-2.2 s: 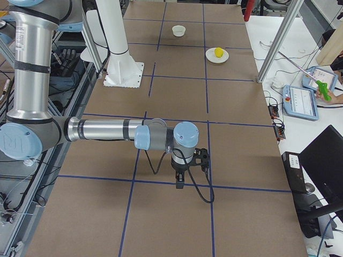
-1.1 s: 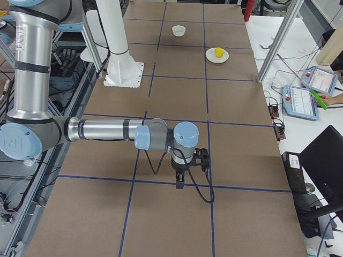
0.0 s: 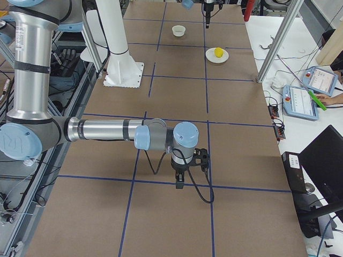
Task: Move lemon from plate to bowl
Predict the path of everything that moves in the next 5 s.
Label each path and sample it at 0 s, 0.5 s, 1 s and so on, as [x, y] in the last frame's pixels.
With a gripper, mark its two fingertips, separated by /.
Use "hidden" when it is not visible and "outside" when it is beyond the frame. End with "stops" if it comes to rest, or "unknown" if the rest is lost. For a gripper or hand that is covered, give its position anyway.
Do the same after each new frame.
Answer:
yellow lemon: [219, 52] [219, 52] [219, 52] [219, 52] [219, 52] [219, 52] [219, 52] [219, 52] [219, 52] [217, 47] [213, 36]
right gripper: [207, 28]/[207, 25] [212, 37]/[212, 33] [216, 45]/[216, 41] [220, 54]/[220, 49] [220, 54]/[220, 50] [220, 54]/[219, 50] [219, 55]/[219, 51] [219, 56]/[219, 52] [219, 55]/[219, 52] [217, 51]/[217, 47] [213, 40]/[213, 36]

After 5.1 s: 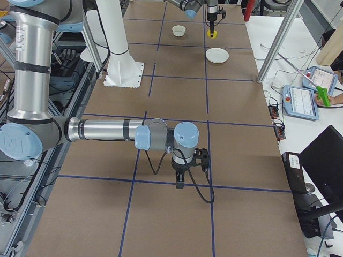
yellow lemon: [212, 34] [199, 29] [186, 24] [180, 23] [180, 26] [180, 29] stops
right gripper: [212, 37]/[212, 34] [198, 32]/[198, 29] [185, 27]/[185, 24] [179, 26]/[179, 22] [178, 27]/[178, 23] [176, 28]/[176, 24] outside outside outside outside outside

